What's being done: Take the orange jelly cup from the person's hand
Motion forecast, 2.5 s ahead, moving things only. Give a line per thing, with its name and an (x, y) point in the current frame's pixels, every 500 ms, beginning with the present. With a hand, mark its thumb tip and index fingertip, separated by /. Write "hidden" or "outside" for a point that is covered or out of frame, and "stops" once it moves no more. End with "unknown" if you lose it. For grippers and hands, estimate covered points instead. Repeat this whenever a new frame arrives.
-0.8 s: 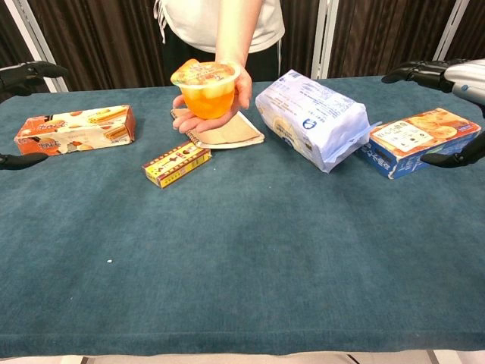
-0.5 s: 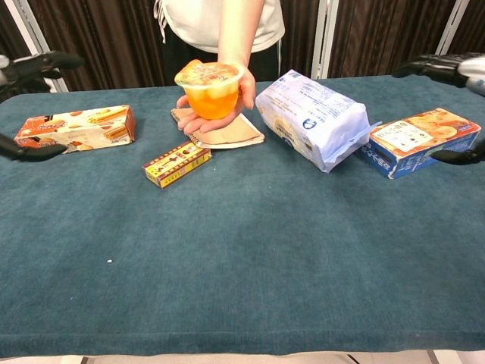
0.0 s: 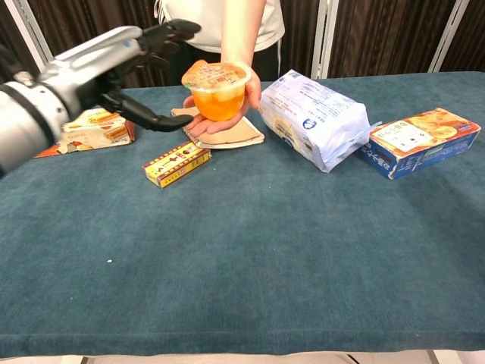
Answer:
orange jelly cup: (217, 91) (216, 89) (223, 87) (109, 81) (22, 97) (38, 180)
left robot hand: (193, 118)/(201, 28) (230, 109)/(233, 24) (239, 107)/(248, 61) (127, 99)/(132, 54) (38, 112)/(42, 69) (43, 192)/(56, 155)
human hand: (256, 107)/(208, 132) (254, 104)/(206, 130) (264, 100)/(214, 130) (269, 95)/(217, 125) (274, 91)/(221, 121) (275, 93)/(224, 124)

